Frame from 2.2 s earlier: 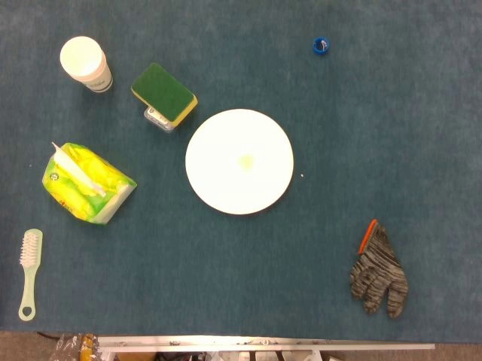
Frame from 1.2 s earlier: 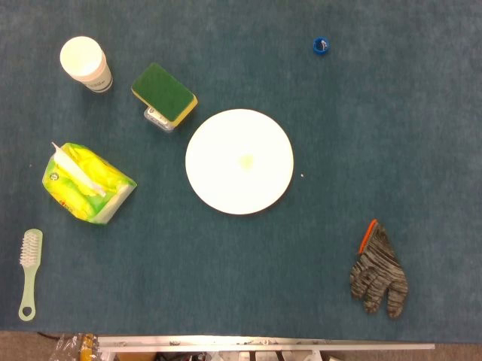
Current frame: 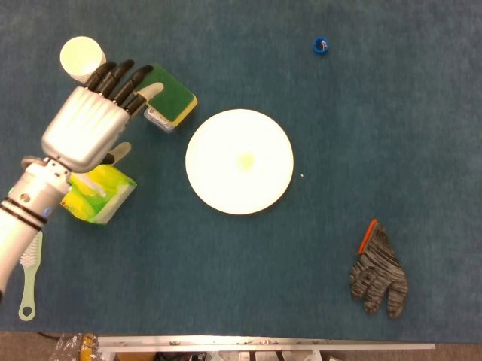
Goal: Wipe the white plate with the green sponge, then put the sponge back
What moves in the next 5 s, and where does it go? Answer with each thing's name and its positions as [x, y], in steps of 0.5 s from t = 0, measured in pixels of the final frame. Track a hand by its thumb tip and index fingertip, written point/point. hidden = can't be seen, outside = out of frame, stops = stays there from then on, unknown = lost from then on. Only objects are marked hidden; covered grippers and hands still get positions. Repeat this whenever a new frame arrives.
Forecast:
green and yellow sponge: [164, 95] [164, 95] [164, 95] [164, 95] [164, 95] [164, 96] [164, 97] [166, 107] [180, 136] [211, 164] [241, 179]
five-fingered robot hand: [128, 146]/[161, 86] [146, 134]/[182, 80] [154, 126]/[192, 78] [154, 119]/[191, 75] [148, 112]/[181, 72] [150, 107]/[178, 74] [151, 106]/[177, 75] [153, 116]/[177, 84] [167, 146]/[193, 114] [197, 174]/[226, 143] [226, 188]/[258, 158]

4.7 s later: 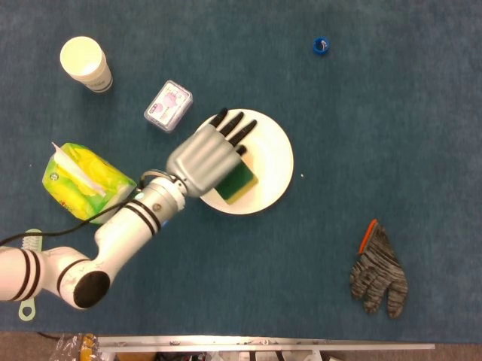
green and yellow sponge: [226, 172] [251, 183] [263, 187] [258, 173] [251, 156] [246, 146] [242, 150] [249, 173] [253, 182] [245, 162] [244, 181]
five-fingered robot hand: [212, 182]/[242, 151] [236, 192]/[268, 162] [247, 195]/[280, 168] [242, 180]/[275, 154] [236, 164]/[268, 137] [231, 154]/[265, 127] [227, 157]/[260, 130] [233, 180]/[267, 154] [238, 190]/[272, 163] [230, 169]/[264, 143] [229, 189]/[263, 161]

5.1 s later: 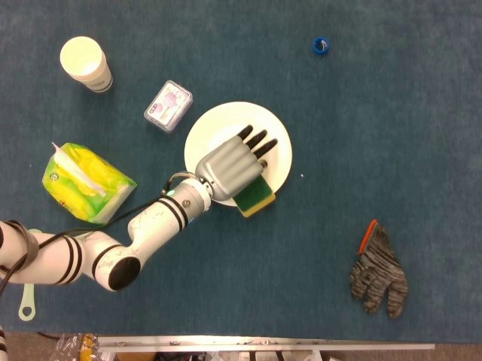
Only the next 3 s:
green and yellow sponge: [244, 185] [233, 178] [192, 155] [160, 139] [143, 143] [143, 140] [145, 138]
five-fingered robot hand: [229, 193]/[263, 165] [218, 187]/[252, 157] [178, 164]/[209, 133] [146, 148]/[172, 116] [123, 145]/[152, 98] [102, 142]/[128, 81] [50, 158]/[60, 86]

